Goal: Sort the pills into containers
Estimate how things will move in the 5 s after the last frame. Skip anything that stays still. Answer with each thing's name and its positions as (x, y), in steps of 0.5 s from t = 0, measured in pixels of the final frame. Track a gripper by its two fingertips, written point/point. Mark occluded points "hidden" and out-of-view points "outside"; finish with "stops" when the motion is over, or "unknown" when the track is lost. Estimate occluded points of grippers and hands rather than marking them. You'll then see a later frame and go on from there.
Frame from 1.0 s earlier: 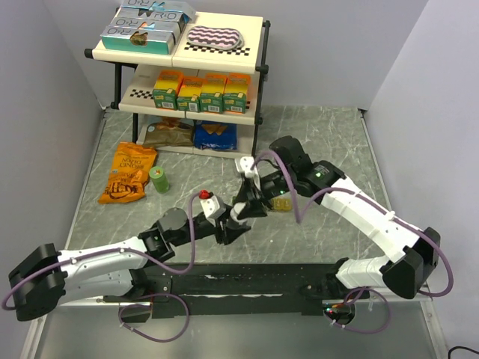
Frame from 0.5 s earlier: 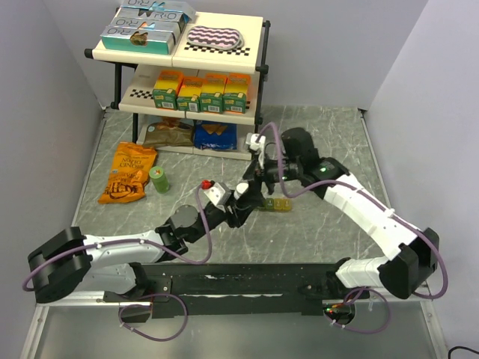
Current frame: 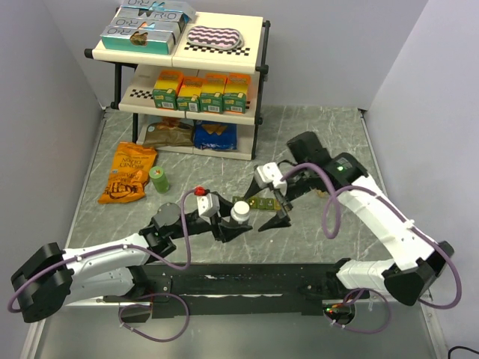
white pill bottle: (239, 214) (256, 217) (273, 220) (314, 212) hidden hidden (325, 208) stops
robot's left gripper: (248, 211)/(252, 227) (251, 221)/(253, 236) (241, 204)/(248, 231) (212, 186)/(229, 211) (203, 186)/(222, 210) (204, 189)/(225, 203) (212, 201)/(225, 201) (237, 193)/(237, 193) (244, 201)/(244, 201) stops
robot's right gripper: (257, 230)/(244, 200) (244, 228)/(238, 215) (259, 227)/(257, 215) (310, 209)/(317, 201) (317, 209)/(329, 195) (281, 211)/(285, 190) (261, 197)/(264, 180) (255, 184)/(260, 180) (256, 179)/(259, 178) (256, 183)/(256, 183) (256, 187)/(256, 187)

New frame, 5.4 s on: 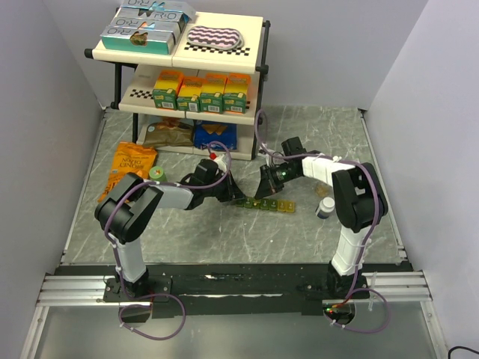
green and yellow weekly pill organizer: (265, 204) (265, 204) (265, 204) (266, 205) (266, 206) (266, 206) (266, 198) (265, 192) stops
robot's left gripper: (245, 197)/(245, 197) (245, 197)/(245, 197) (245, 197)/(245, 197) (245, 197)/(245, 197) (246, 197)/(246, 197) (246, 197)/(246, 197) (246, 197)/(246, 197) (242, 202)/(243, 202) (215, 177)/(233, 180) (162, 162)/(187, 167) (154, 177)/(180, 182)
robot's right gripper: (255, 198)/(255, 198) (254, 202)/(254, 202) (256, 189)/(256, 189) (253, 198)/(253, 198) (250, 204)/(250, 204) (252, 192)/(252, 192) (254, 211)/(254, 211) (260, 189)/(260, 188) (273, 182)/(285, 161) (313, 146)/(341, 137) (326, 147)/(357, 142)

